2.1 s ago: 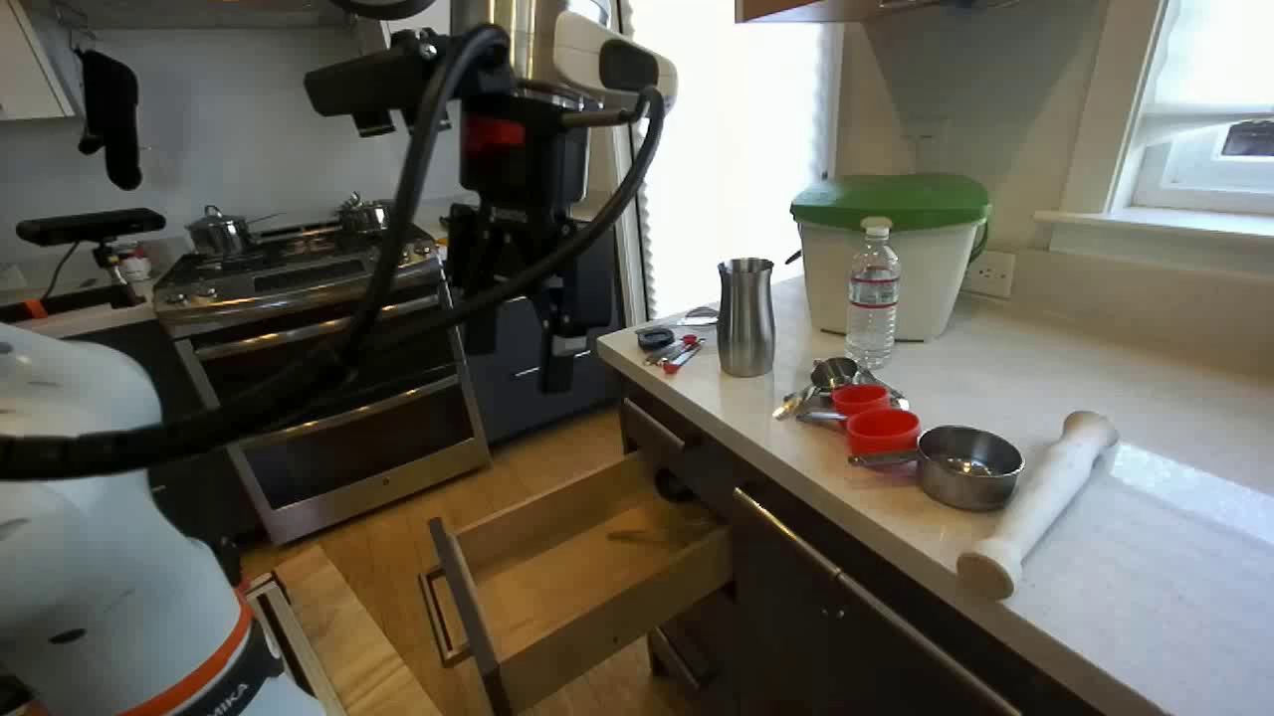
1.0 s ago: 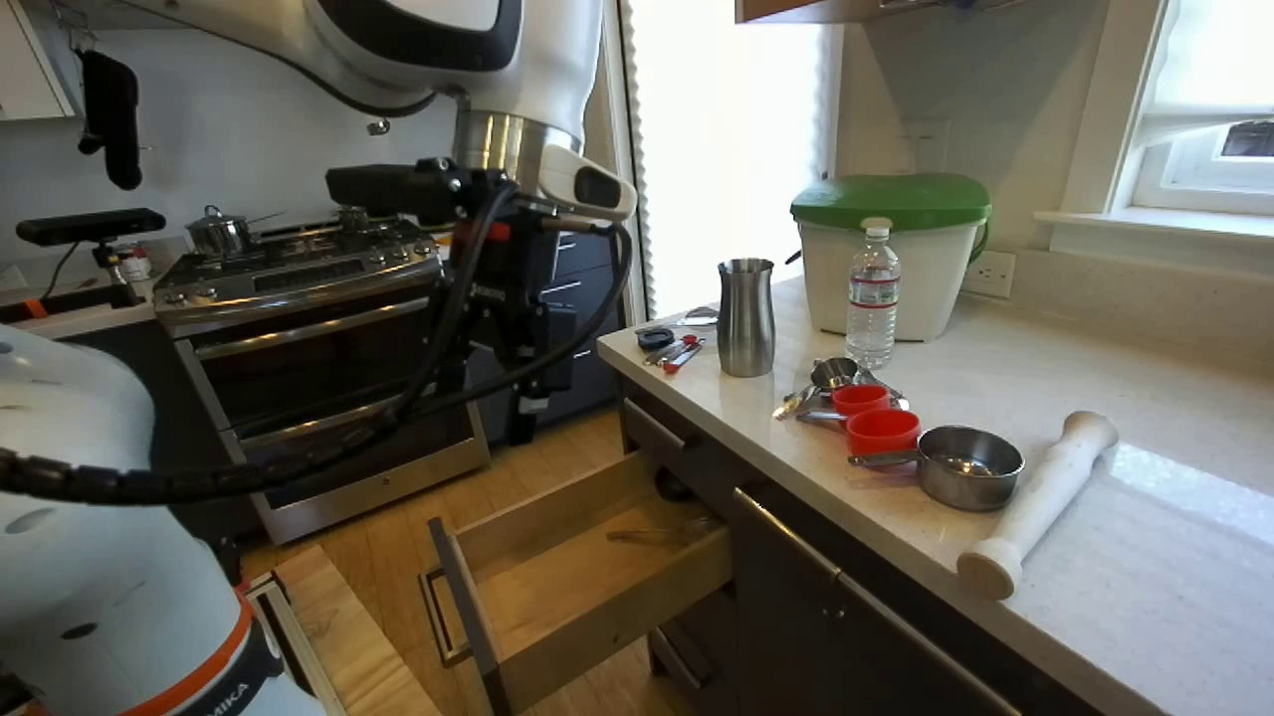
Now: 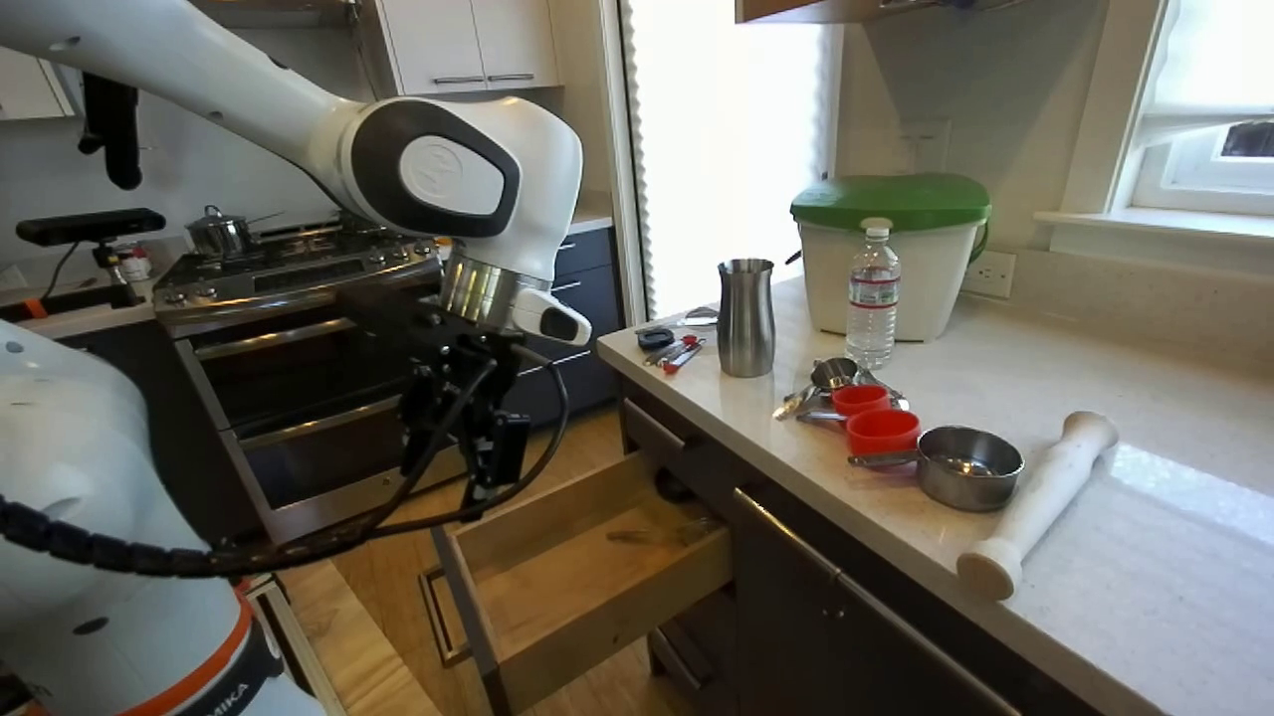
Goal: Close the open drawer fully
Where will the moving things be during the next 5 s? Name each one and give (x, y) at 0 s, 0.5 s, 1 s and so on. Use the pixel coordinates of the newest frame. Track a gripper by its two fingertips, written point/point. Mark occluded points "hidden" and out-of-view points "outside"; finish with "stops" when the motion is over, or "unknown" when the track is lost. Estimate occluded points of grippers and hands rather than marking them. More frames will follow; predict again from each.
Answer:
wooden drawer with dark front: (581, 573) (581, 573) (581, 573) (581, 573) (581, 573) (581, 573) (581, 573) (581, 573) (596, 565) (619, 553) (640, 542)
gripper: (470, 520)/(415, 479) (476, 531)/(432, 486) (473, 584)/(443, 532) (445, 641)/(425, 581) (447, 642)/(428, 583) (443, 661)/(428, 611) (438, 660)/(434, 644) (455, 655)/(455, 654) (472, 649)/(472, 649) (508, 630)/(508, 630) (542, 608)/(542, 607)

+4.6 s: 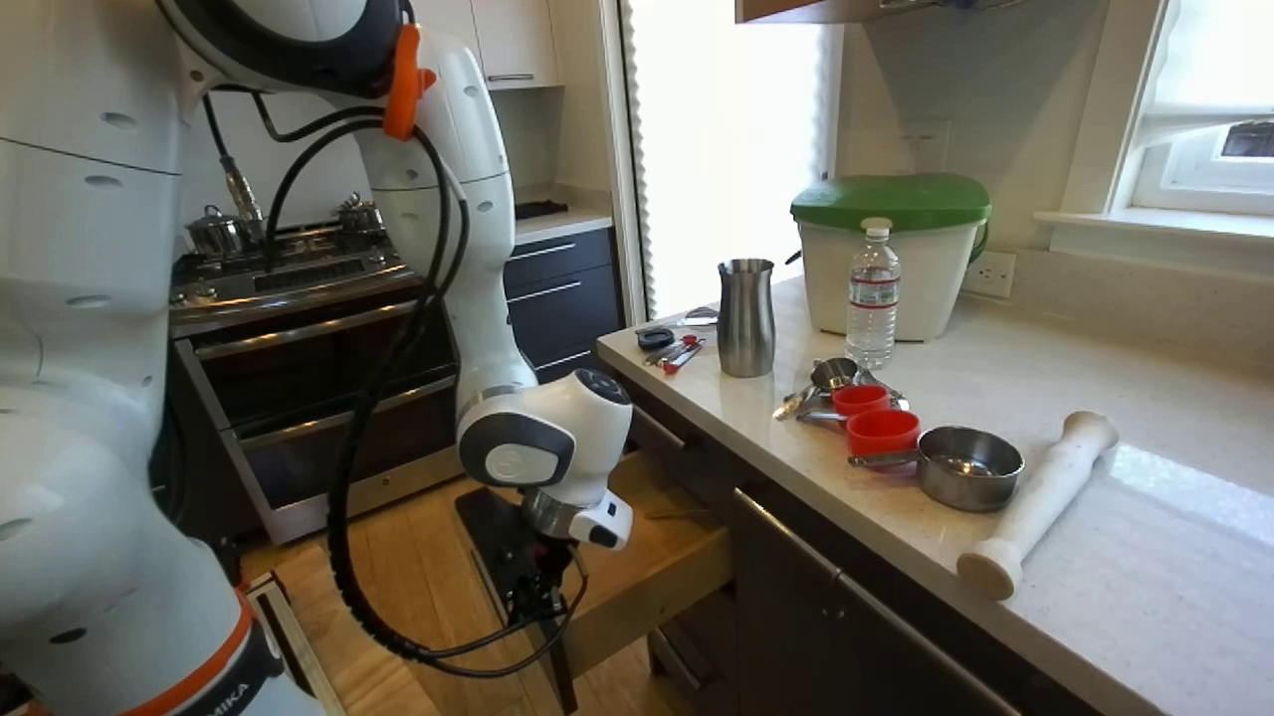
wooden drawer with dark front: (623, 551) (645, 539) (665, 528) (687, 517) (711, 504) (732, 494) (742, 489) stops
gripper: (516, 626)/(515, 625) (547, 604)/(547, 604) (584, 586)/(584, 586) (612, 588)/(611, 587) (651, 561)/(651, 560) (674, 544)/(674, 543) (692, 531)/(692, 530) (701, 531)/(700, 530) (710, 552)/(710, 551) (650, 593)/(650, 592) (615, 570)/(597, 552)

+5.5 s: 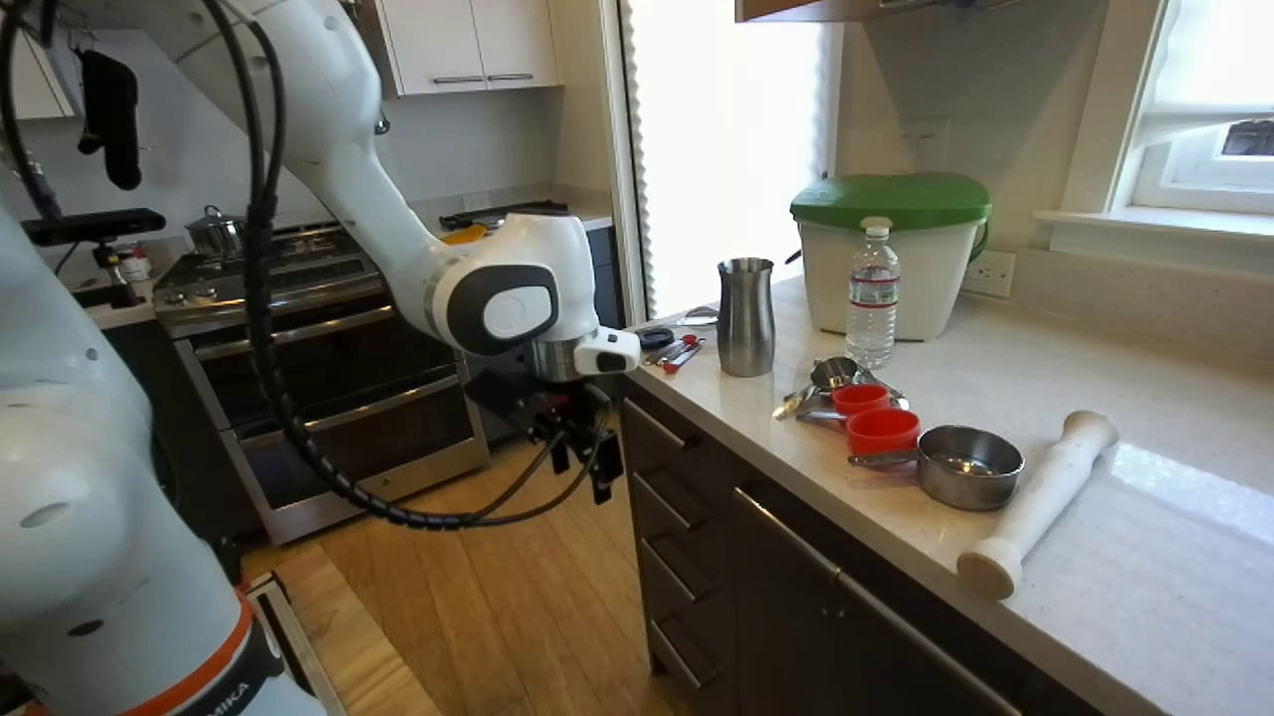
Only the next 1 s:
gripper: (602, 499)/(563, 473) (558, 429)/(522, 406) (504, 323)/(479, 298)

